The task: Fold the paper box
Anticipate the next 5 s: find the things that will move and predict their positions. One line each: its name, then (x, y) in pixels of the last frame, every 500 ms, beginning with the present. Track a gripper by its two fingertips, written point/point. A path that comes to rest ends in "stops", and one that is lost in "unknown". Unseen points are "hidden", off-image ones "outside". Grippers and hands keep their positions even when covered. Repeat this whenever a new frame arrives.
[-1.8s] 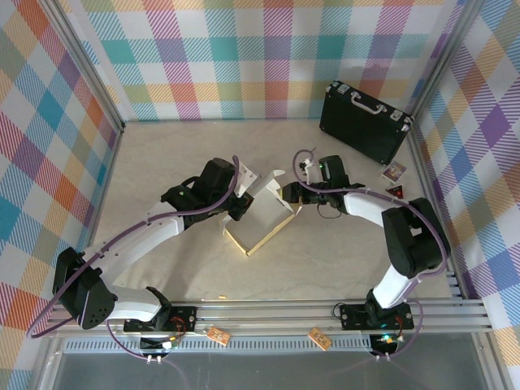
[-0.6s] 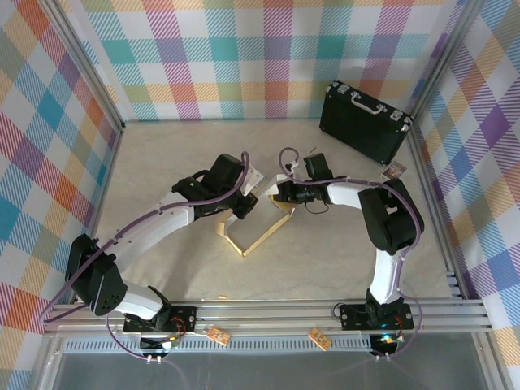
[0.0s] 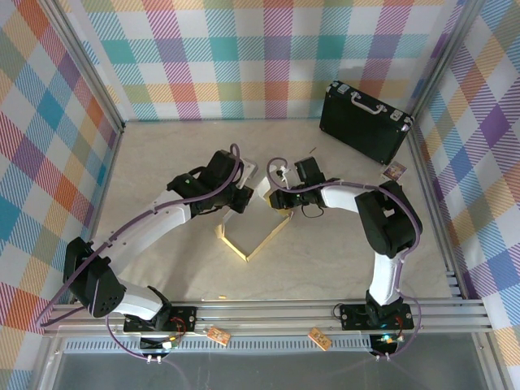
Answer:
brown paper box: (253, 218) (253, 217) (253, 218) (254, 220) (254, 221) (251, 221) (251, 221) (252, 221) (254, 221) (253, 224) (249, 228)
robot's left gripper: (246, 194)/(246, 194) (239, 187)/(240, 188) (242, 190)/(244, 191) (245, 195)/(246, 196) (244, 196)/(245, 196) (244, 196)/(244, 197) (245, 201)/(245, 201) (246, 202)/(247, 202) (251, 204)/(251, 204) (252, 206)/(252, 206) (250, 212)/(250, 212)
robot's right gripper: (270, 203)/(275, 201) (271, 202)/(276, 200) (272, 203)/(276, 201) (273, 204)/(276, 202) (272, 206)/(278, 201) (267, 207)/(276, 199) (267, 207)/(272, 203) (273, 206)/(276, 203) (276, 208)/(284, 204) (285, 204)/(297, 200) (296, 198)/(312, 190)

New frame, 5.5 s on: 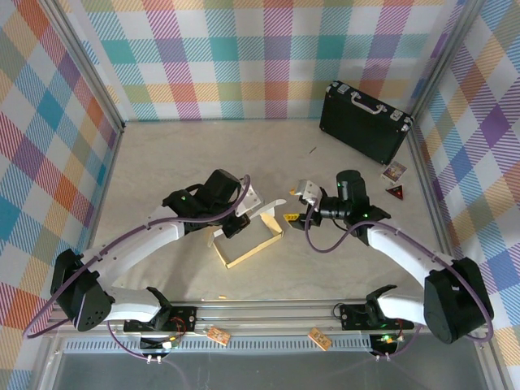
brown paper box: (247, 232) (247, 234) (244, 229) (240, 221) (240, 219) (239, 214) (237, 208) (236, 202) (236, 199) (240, 194) (240, 191)
robot's left gripper: (246, 219)/(247, 219) (246, 221)/(246, 221) (237, 210)/(245, 220) (166, 208)/(188, 204) (167, 228)/(185, 218) (184, 204)/(195, 196) (205, 192)/(211, 188) (175, 196)/(189, 186) (191, 222)/(202, 214) (190, 209)/(202, 202) (176, 194)/(189, 185)
robot's right gripper: (284, 215)/(290, 194) (271, 212)/(271, 198) (270, 209)/(270, 209) (269, 210)/(269, 209) (270, 198)/(270, 198) (270, 192)/(270, 192) (270, 186)/(270, 186) (269, 179)/(269, 179) (269, 178)/(269, 178) (273, 170)/(273, 169) (275, 168)/(275, 167)

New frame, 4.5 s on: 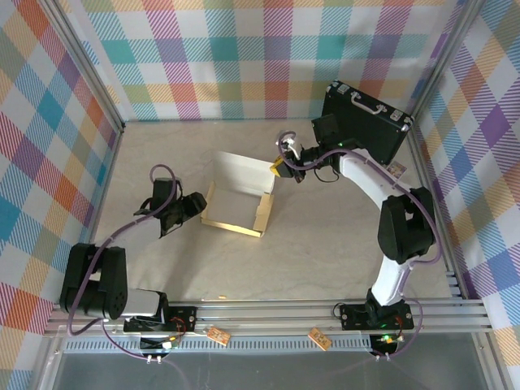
brown paper box: (240, 194) (240, 191) (240, 189) (241, 189) (244, 189) (243, 210) (243, 210) (243, 211) stops
robot's left gripper: (190, 209)/(202, 202) (175, 194)/(188, 185) (194, 170)/(200, 165) (215, 169)/(215, 168) (216, 177)/(216, 177) (207, 204)/(212, 201) (192, 199)/(202, 192) (211, 216)/(222, 212) stops
robot's right gripper: (273, 169)/(273, 169) (275, 168)/(275, 167) (275, 168)/(275, 168) (275, 167)/(276, 167) (274, 177)/(274, 177) (269, 208)/(269, 208) (267, 224)/(267, 223) (271, 237)/(270, 223) (270, 211)/(287, 203) (269, 233)/(280, 232) (264, 233)/(284, 231)

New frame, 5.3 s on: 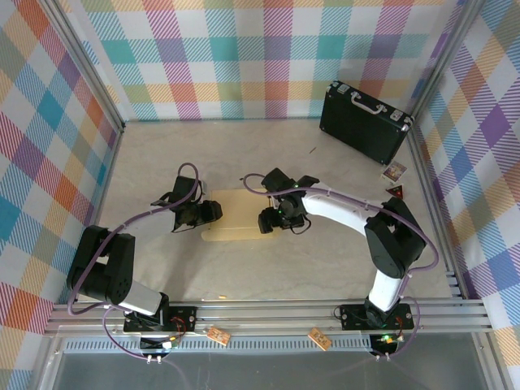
brown paper box: (240, 214) (240, 214) (239, 214) (238, 214) (237, 214) (236, 214) (236, 214) (234, 213) (231, 212) stops
robot's left gripper: (210, 216)/(219, 213) (210, 216)/(219, 213) (210, 215)/(218, 213) (209, 215)/(218, 213) (209, 215)/(217, 212) (208, 214)/(217, 212) (208, 214)/(217, 212) (207, 214)/(217, 212) (195, 213)/(210, 209) (198, 219)/(211, 216) (199, 219)/(210, 216)
robot's right gripper: (266, 230)/(286, 226) (263, 237)/(275, 234) (267, 237)/(270, 236) (266, 237)/(270, 237) (265, 237)/(267, 237) (264, 237)/(266, 237) (265, 236)/(267, 237) (264, 236)/(267, 237) (262, 233)/(265, 233) (261, 227)/(270, 227) (253, 211)/(263, 210)

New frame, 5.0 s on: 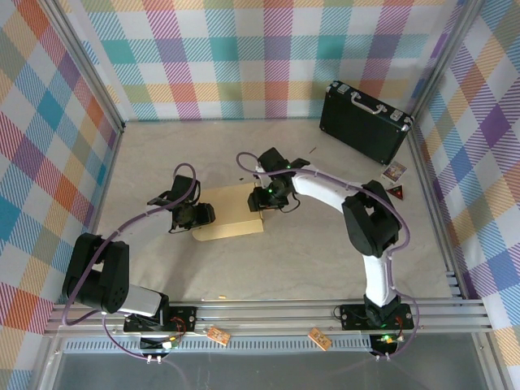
robot's left gripper: (199, 219)/(210, 216) (197, 220)/(211, 217) (189, 222)/(208, 217) (196, 232)/(213, 227) (204, 234)/(217, 229) (207, 237)/(218, 233) (201, 236)/(217, 230) (204, 235)/(216, 231) (206, 233)/(217, 228) stops
robot's right gripper: (252, 210)/(263, 209) (255, 218)/(262, 218) (255, 218)/(261, 218) (256, 218)/(261, 218) (257, 217)/(263, 217) (258, 216)/(264, 217) (256, 218)/(262, 218) (256, 218)/(263, 218) (263, 217)/(277, 215) (257, 229)/(267, 228) (262, 223)/(274, 221)

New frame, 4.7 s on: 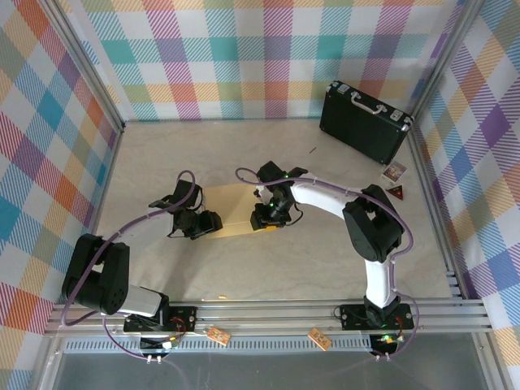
brown paper box: (233, 210) (233, 210) (233, 210) (232, 210) (232, 210) (232, 210) (232, 209) (234, 207) (235, 200) (237, 192) (234, 195)
robot's left gripper: (207, 232)/(219, 227) (207, 232)/(219, 227) (207, 232)/(219, 228) (206, 232)/(219, 227) (198, 231)/(216, 226) (196, 211)/(211, 207) (201, 215)/(213, 213) (203, 213)/(215, 211) (207, 210)/(218, 208) (211, 208)/(222, 206) (220, 231)/(236, 228)
robot's right gripper: (256, 230)/(266, 229) (263, 223)/(275, 222) (259, 226)/(267, 226) (259, 226)/(268, 226) (258, 225)/(265, 225) (258, 225)/(265, 225) (257, 226)/(265, 224) (259, 228)/(266, 225) (261, 218)/(270, 212) (259, 203)/(269, 198) (259, 197)/(271, 191)

